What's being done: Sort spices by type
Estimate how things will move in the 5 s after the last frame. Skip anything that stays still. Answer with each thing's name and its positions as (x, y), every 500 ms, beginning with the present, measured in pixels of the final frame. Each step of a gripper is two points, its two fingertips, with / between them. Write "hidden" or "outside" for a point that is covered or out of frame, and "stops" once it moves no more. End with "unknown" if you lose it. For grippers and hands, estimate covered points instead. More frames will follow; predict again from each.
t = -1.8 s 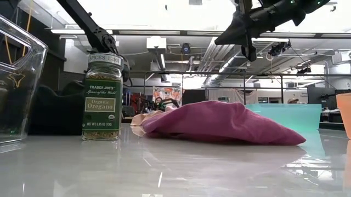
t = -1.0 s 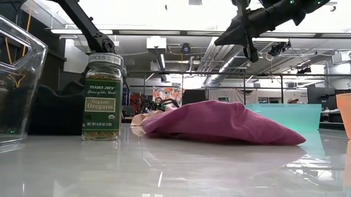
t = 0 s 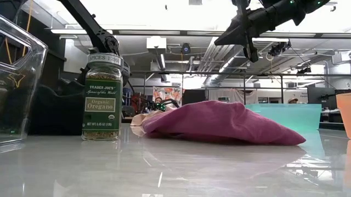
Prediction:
brown and orange spice pouch: hidden hidden hidden hidden hidden hidden (153, 85) (185, 146) stops
robot's left gripper: (72, 111)/(63, 111) (78, 112)/(69, 114) (78, 112)/(69, 113) (79, 114)/(70, 117) (72, 113)/(71, 113) (97, 85)/(97, 85) (150, 40)/(150, 40) outside outside (147, 23)/(147, 23) (71, 39)/(71, 39)
robot's right gripper: (216, 44)/(216, 44) (218, 47)/(218, 47) (218, 48)/(218, 48) (218, 48)/(218, 48) (218, 47)/(218, 47) (224, 8)/(224, 8) (249, 8)/(249, 8) (276, 6)/(276, 6) outside outside outside/(260, 5)

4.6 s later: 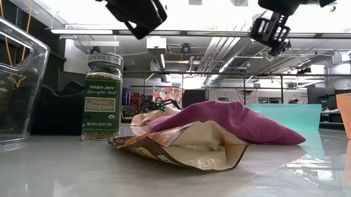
brown and orange spice pouch: (185, 146) (185, 146) (185, 146) (197, 148) (241, 79) (341, 45) hidden hidden hidden hidden hidden
robot's left gripper: (153, 27)/(153, 27) (52, 40)/(52, 40) (76, 124)/(76, 124) (137, 168)/(137, 168) (116, 79)/(116, 79) outside outside outside outside outside outside
robot's right gripper: outside (254, 1)/(248, 17) (243, 97)/(239, 137) (203, 117)/(214, 144) (249, 72)/(249, 73) outside outside outside outside outside outside

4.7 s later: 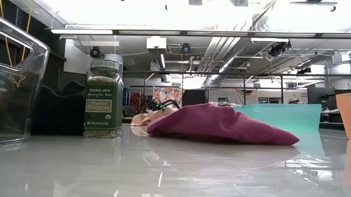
translucent orange container: (348, 115) (348, 115) (348, 115) (348, 115) (348, 115) (348, 115) (348, 112) (340, 83) (329, 104) (324, 114) (324, 115)
robot's left gripper: outside outside outside outside outside outside outside outside outside outside (209, 11)/(209, 11)
robot's right gripper: outside outside outside outside outside outside outside outside outside outside (349, 34)/(349, 34)

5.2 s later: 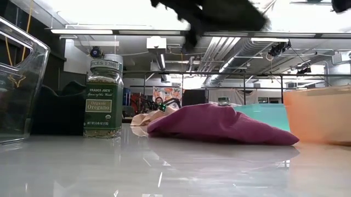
brown and orange spice pouch: hidden hidden hidden hidden hidden hidden hidden hidden hidden (341, 69) (338, 85)
translucent orange container: (324, 115) (324, 115) (331, 112) (334, 112) (333, 114) (331, 114) (331, 114) (324, 113) stops
robot's left gripper: (263, 28)/(263, 28) (313, 115)/(313, 115) (299, 112)/(299, 112) (299, 111)/(299, 111) outside (330, 85)/(330, 85) outside outside (302, 122)/(302, 122) (193, 59)/(193, 59) (160, 46)/(160, 46)
robot's right gripper: outside outside outside outside outside outside outside outside outside outside (320, 78)/(324, 78)

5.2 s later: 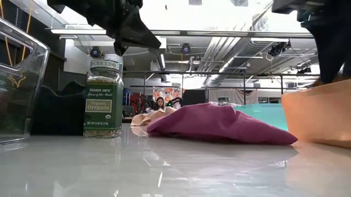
glass oregano jar with green label: (104, 97) (104, 97) (104, 97) (104, 97) (104, 97) (104, 97) (104, 97) (105, 100) (114, 113) (120, 124) (120, 124)
robot's left gripper: (160, 47)/(160, 47) (160, 47)/(160, 47) (160, 47)/(160, 47) (160, 47)/(160, 47) (160, 45)/(160, 45) (137, 30)/(133, 21) (130, 53)/(113, 34) (125, 64)/(114, 44) (116, 77)/(102, 67) (119, 74)/(100, 64) (143, 93)/(104, 96)
robot's right gripper: (325, 80)/(342, 81) (349, 71)/outside (335, 110)/(335, 110) (316, 116)/(316, 116) (308, 88)/(308, 88) (291, 39)/(295, 42) (294, 57)/(302, 62) (284, 67)/(287, 74) (278, 68)/(282, 75) (275, 68)/(281, 75) (274, 67)/(280, 74)

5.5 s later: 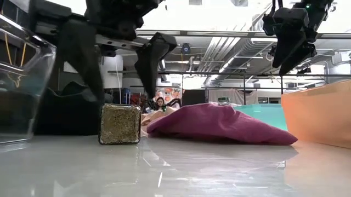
glass oregano jar with green label: (120, 124) (119, 123) (119, 122) (114, 122) (106, 124) (106, 124) (145, 123) (155, 123) stops
purple cloth: (218, 125) (218, 125) (218, 125) (218, 125) (218, 125) (218, 125) (233, 124) (237, 124) stops
clear plastic bin: (20, 84) (24, 84) (28, 84) (27, 84) (19, 84) (19, 84) (49, 71) (58, 75) (58, 84) (52, 82) (48, 80)
chili onion seasoning jar with yellow lid: hidden hidden hidden (1, 89) hidden hidden (46, 80) (54, 85) (65, 90) (49, 87) (39, 86)
chili onion seasoning jar with yellow lid: hidden hidden hidden hidden hidden hidden (11, 74) (13, 81) (15, 90) (6, 89) (1, 88)
container of dark brown spice: hidden hidden hidden hidden hidden hidden (83, 108) (88, 109) (93, 111) (84, 109) (78, 108)
robot's left gripper: (150, 108)/(104, 112) (159, 96)/(120, 102) (196, 65)/(176, 71) (164, 111)/(139, 121) (142, 88)/(113, 92) (153, 89)/(110, 88) (182, 99)/(152, 110) (192, 72)/(169, 78) (188, 89)/(178, 99) (158, 82)/(142, 90) (177, 81)/(172, 74)

